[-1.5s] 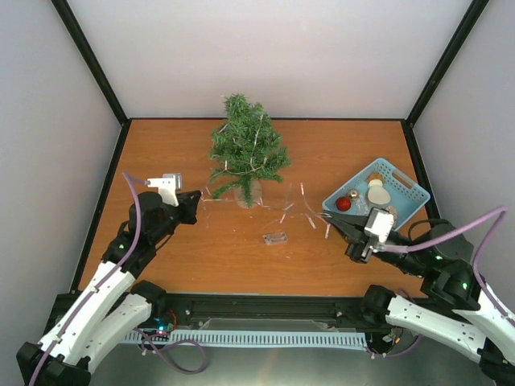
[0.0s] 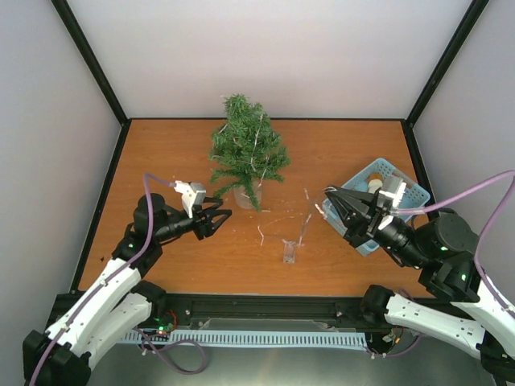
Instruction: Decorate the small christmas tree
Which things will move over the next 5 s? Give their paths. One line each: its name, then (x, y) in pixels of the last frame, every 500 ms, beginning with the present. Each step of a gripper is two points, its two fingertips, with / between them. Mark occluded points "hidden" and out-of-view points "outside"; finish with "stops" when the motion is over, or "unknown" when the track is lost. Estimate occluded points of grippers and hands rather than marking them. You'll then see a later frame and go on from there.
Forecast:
string lights with clear battery box: (288, 221) (289, 221) (289, 221) (287, 221) (280, 213) (269, 216) (263, 216) (258, 215) (254, 214) stops
robot's left gripper: (223, 202)/(231, 212) (237, 225)/(245, 231) (255, 228)/(264, 230) (255, 219)/(255, 219) (218, 196)/(218, 196) (204, 187)/(204, 187) (202, 182)/(202, 182) stops
robot's right gripper: (328, 189)/(328, 188) (326, 186)/(327, 185) (326, 186)/(326, 186) (328, 188)/(329, 188) (323, 183)/(323, 183) (307, 195)/(307, 195) (302, 203)/(302, 203) (243, 237)/(245, 215) (285, 238)/(289, 222) (278, 248)/(281, 231) (276, 253)/(279, 235)

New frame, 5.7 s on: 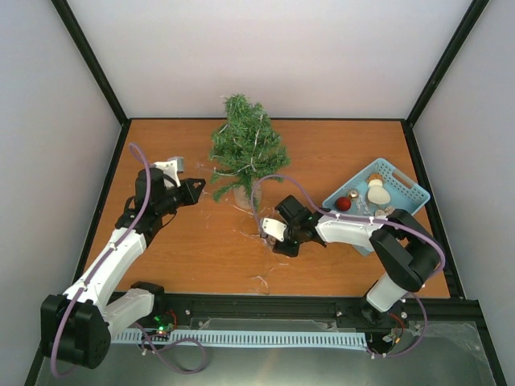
string lights with clear battery box: (251, 212) (253, 214) (253, 206) (268, 173) (258, 133) (241, 138) (223, 139) (214, 137) (216, 138) (215, 139) (217, 143)
robot's left gripper: (203, 181)/(203, 181) (203, 181)/(203, 181) (204, 181)/(204, 181) (206, 181)/(207, 181) (203, 183)/(208, 182) (193, 166)/(205, 179) (226, 188)/(229, 213) (229, 180)/(233, 201) (222, 178)/(228, 203) (230, 185)/(232, 198) (231, 185)/(232, 198)
robot's right gripper: (274, 252)/(277, 238) (281, 242)/(283, 233) (280, 219)/(285, 207) (285, 162)/(291, 141) (261, 90)/(273, 68) (242, 94)/(252, 72) (224, 93)/(233, 71) (222, 95)/(231, 72) (223, 96)/(232, 74) (222, 100)/(231, 78) (226, 102)/(235, 80)

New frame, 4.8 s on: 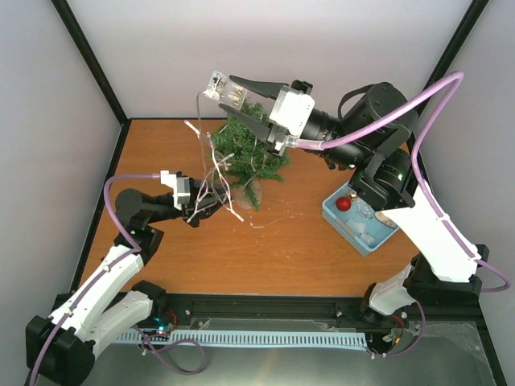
string lights with clear battery box: (219, 143) (214, 142) (226, 140) (263, 132) (290, 118) (308, 121) (316, 123) (303, 115) (274, 107) (251, 101) (267, 105)
robot's left gripper: (230, 188)/(231, 196) (233, 181)/(234, 195) (236, 189)/(236, 189) (221, 166)/(221, 166) (206, 155)/(206, 155) (197, 145)/(197, 145) (195, 139)/(195, 139) (173, 121)/(173, 121) (184, 128)/(184, 128) (185, 130)/(185, 130) (192, 123)/(192, 122)
robot's right gripper: (224, 104)/(233, 82) (223, 102)/(232, 80) (221, 105)/(230, 83) (321, 90)/(338, 74) (411, 62)/(438, 49) (461, 38)/(496, 27) (421, 50)/(450, 40) (494, 0)/outside outside outside outside

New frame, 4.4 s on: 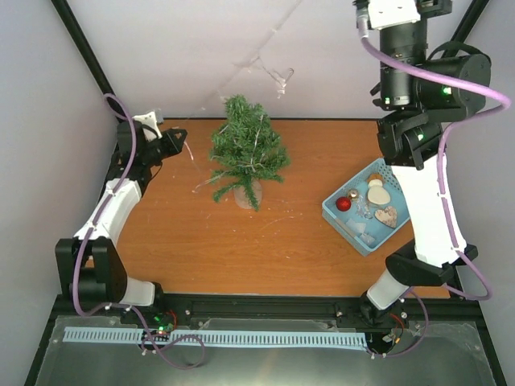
string lights with clear battery box: (249, 101) (265, 104) (281, 108) (296, 113) (309, 124) (303, 144) (296, 157) (291, 162) (293, 162) stops
robot's left gripper: (183, 132)/(183, 132) (190, 123)/(191, 123) (198, 121)/(204, 119) (192, 125)/(201, 124) (185, 144)/(198, 143) (185, 149)/(198, 153) (212, 170)/(220, 183) (250, 192)/(257, 205) (271, 181)/(281, 193) (281, 181)/(287, 190) (284, 184)/(291, 196)
robot's right gripper: outside outside outside outside (403, 41)/(419, 34) (377, 91)/(392, 82) (338, 140)/(346, 127) (333, 154)/(338, 139) (331, 156)/(335, 141) (330, 155)/(335, 140) (331, 151)/(336, 137)

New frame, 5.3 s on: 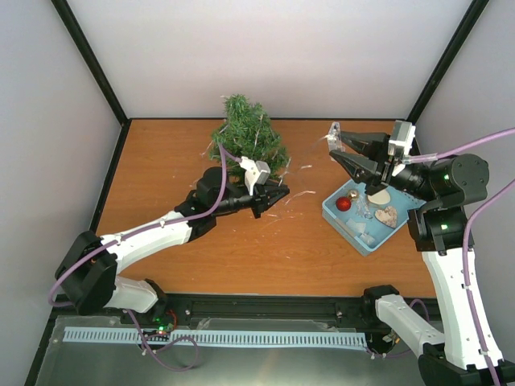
string lights with clear battery box: (295, 159) (290, 168) (293, 171) (302, 164) (315, 147) (309, 148) (299, 165) (282, 175) (279, 177) (273, 183) (270, 196)
robot's left gripper: (288, 189)/(289, 191) (286, 185)/(286, 185) (285, 181)/(285, 181) (280, 185)/(280, 185) (282, 193)/(282, 193) (282, 193)/(282, 193) (283, 194)/(283, 194) (283, 193)/(283, 193) (284, 192)/(284, 193) (286, 191)/(286, 191) (285, 170)/(285, 170)
robot's right gripper: (331, 151)/(337, 137) (332, 176)/(340, 166) (355, 179)/(365, 174) (390, 151)/(404, 148) (405, 99)/(421, 96) (385, 96)/(401, 91) (341, 158)/(352, 153) (311, 186)/(317, 179) (299, 189)/(303, 179) (287, 194)/(288, 184) (278, 220)/(280, 210)

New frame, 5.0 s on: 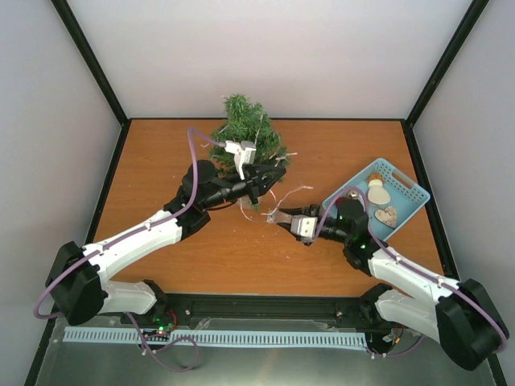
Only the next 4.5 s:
string lights with clear battery box: (270, 197) (267, 206) (267, 203) (275, 185) (280, 165) (282, 157) (282, 157) (279, 158) (296, 158) (313, 159)
robot's left gripper: (285, 169)/(285, 169) (278, 164)/(287, 173) (256, 159)/(271, 175) (250, 169)/(265, 187) (242, 187)/(254, 209) (266, 189)/(272, 211) (274, 179)/(281, 200) (283, 176)/(287, 188) (269, 185)/(269, 185) (261, 185)/(261, 185)
robot's right gripper: (277, 222)/(279, 211) (269, 232)/(271, 220) (275, 231)/(278, 218) (285, 201)/(292, 189) (294, 169)/(302, 154) (304, 155)/(311, 136) (301, 153)/(309, 135) (294, 153)/(301, 136) (361, 128)/(377, 122) (410, 144)/(428, 143)

